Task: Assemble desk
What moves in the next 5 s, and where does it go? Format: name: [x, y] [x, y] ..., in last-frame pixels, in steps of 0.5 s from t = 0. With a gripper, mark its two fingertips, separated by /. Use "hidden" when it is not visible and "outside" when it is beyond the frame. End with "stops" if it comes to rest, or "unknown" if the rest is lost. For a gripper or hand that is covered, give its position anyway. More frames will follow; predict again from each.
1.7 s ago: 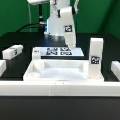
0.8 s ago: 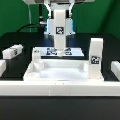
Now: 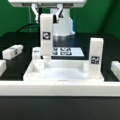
white tagged desk leg: [47, 36] [41, 40] [36, 44] [33, 47] [33, 50] [33, 52] [31, 54] stops
white desk top: [64, 71] [64, 71] [64, 71] [64, 71] [64, 71] [63, 71] [61, 71] [60, 71] stops
white tagged desk leg: [95, 59] [95, 59] [95, 59] [95, 59] [95, 59] [94, 59] [91, 59] [90, 59] stops
gripper: [42, 22]/[53, 22] [35, 25]/[46, 26] [33, 27]/[45, 28] [28, 32]/[40, 32] [29, 35]/[40, 36] [28, 38]/[40, 38] [27, 40]/[38, 40] [22, 40]/[42, 42] [19, 36]/[44, 38] [19, 32]/[45, 34] [24, 41]/[49, 39]

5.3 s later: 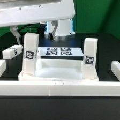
white tagged desk leg: [31, 55] [31, 55] [30, 55] [31, 55] [31, 55] [37, 55] [45, 56] [48, 56] stops
white desk top: [60, 71] [60, 71] [60, 71] [62, 71] [64, 71] [71, 72] [76, 72] [78, 72] stops
white tagged desk leg: [90, 59] [90, 59] [90, 59] [93, 59] [95, 59] [103, 59] [109, 59] [111, 59] stops
gripper: [24, 43]/[50, 40] [18, 43]/[44, 41] [23, 43]/[38, 42] [25, 43]/[36, 42] [26, 43]/[37, 43] [33, 43]/[41, 44] [42, 43]/[47, 45] [39, 43]/[52, 45] [36, 43]/[58, 43] [36, 44]/[62, 43] [40, 45]/[60, 43]

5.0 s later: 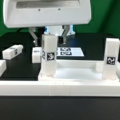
white tagged desk leg: [49, 56] [50, 56] [52, 57] [54, 57] [56, 57] [55, 58] [55, 58] [56, 58] [56, 58] [56, 58] [55, 58]
white desk top: [78, 72] [79, 72] [81, 72] [82, 71] [84, 71] stops
white tagged desk leg: [111, 59] [112, 59] [114, 59] [116, 59] [117, 58] stops
gripper: [40, 45]/[60, 43] [44, 44]/[55, 44] [46, 44]/[57, 44] [51, 44]/[59, 45] [54, 44]/[59, 46] [47, 44]/[66, 46] [44, 45]/[69, 45] [43, 46]/[69, 44] [47, 46]/[66, 44] [50, 45]/[61, 44] [49, 45]/[61, 45]

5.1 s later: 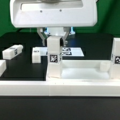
gripper: [49, 45]/[61, 45] [52, 45]/[60, 46] [51, 45]/[61, 47] [44, 45]/[69, 46] [43, 46]/[69, 45] [44, 46]/[68, 44] [49, 46]/[62, 45] [49, 45]/[60, 44] [48, 45]/[60, 44] [50, 45]/[59, 46] [48, 45]/[62, 47]

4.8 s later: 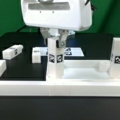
gripper: [51, 45]/[59, 46] [45, 45]/[69, 47] [43, 47]/[69, 46] [45, 48]/[68, 46] [49, 49]/[62, 47] [50, 49]/[60, 48] [49, 48]/[60, 48] [50, 48]/[59, 49] [53, 47]/[60, 50] [46, 47]/[67, 50] [43, 49]/[68, 49]

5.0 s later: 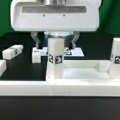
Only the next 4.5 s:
white tagged desk leg: [56, 59] [56, 59] [56, 59] [55, 59] [54, 58] stops
gripper: [43, 49]/[68, 49] [44, 50]/[68, 48] [51, 49]/[62, 48] [49, 49]/[60, 48] [48, 49]/[59, 49] [48, 48]/[59, 49] [43, 47]/[64, 50] [51, 35]/[71, 37] [54, 36]/[75, 38] [60, 37]/[78, 40]

